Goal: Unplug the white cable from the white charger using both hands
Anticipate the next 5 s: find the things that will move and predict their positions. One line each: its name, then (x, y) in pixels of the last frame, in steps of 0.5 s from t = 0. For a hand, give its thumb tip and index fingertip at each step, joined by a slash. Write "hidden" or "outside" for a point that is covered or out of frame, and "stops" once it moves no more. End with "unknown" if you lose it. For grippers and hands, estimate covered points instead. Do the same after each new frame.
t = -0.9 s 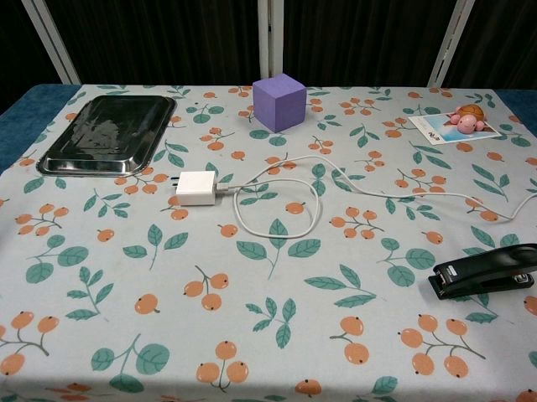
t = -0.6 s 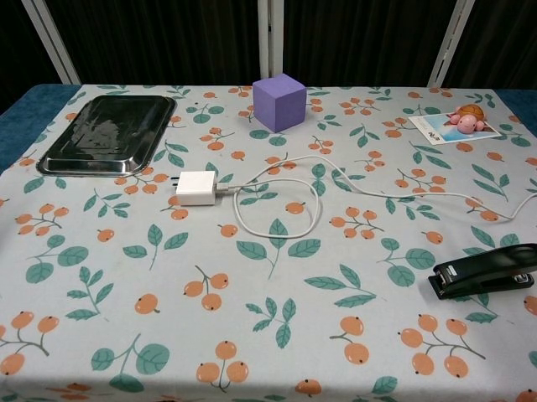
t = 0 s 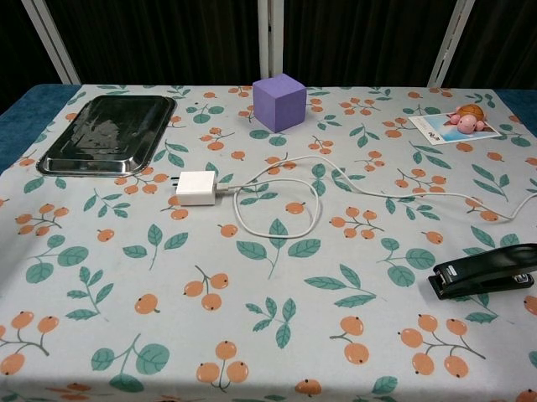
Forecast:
white charger: (196, 188) (196, 188) (196, 188) (196, 188) (197, 187) (212, 177) (237, 156) (248, 144) (251, 138) stops
white cable: (336, 193) (336, 193) (336, 193) (336, 193) (336, 193) (341, 191) (353, 187) (360, 183) stops
left robot hand: outside (69, 164)/(118, 80) (167, 193)/(196, 147) (178, 199)/(199, 161) (187, 203)/(201, 169) (203, 194)/(215, 160) (227, 176)/(240, 136) (237, 166)/(251, 122) (240, 160)/(254, 116) stops
right robot hand: outside outside outside outside outside outside (428, 130)/(395, 44) (348, 137)/(330, 89) (308, 141)/(301, 119) (295, 140)/(290, 123) (291, 143)/(288, 128)

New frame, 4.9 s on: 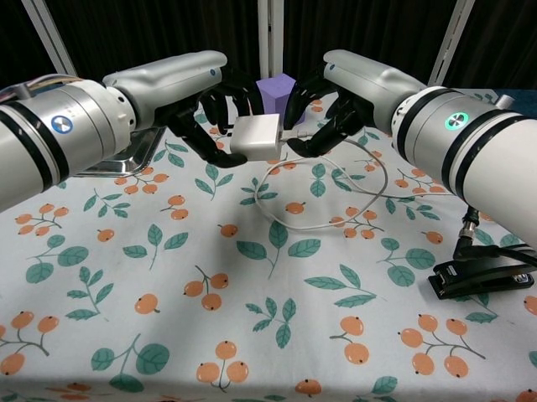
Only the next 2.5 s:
white charger: (255, 137) (249, 137) (195, 157) (180, 185) (182, 186) (185, 186)
left robot hand: (244, 159)/(259, 115) (237, 158)/(252, 115) (185, 176)/(198, 138) (170, 202)/(181, 167) outside outside
right robot hand: (289, 142)/(287, 127) (299, 145)/(294, 130) (355, 163)/(350, 151) (385, 162)/(378, 75) outside outside

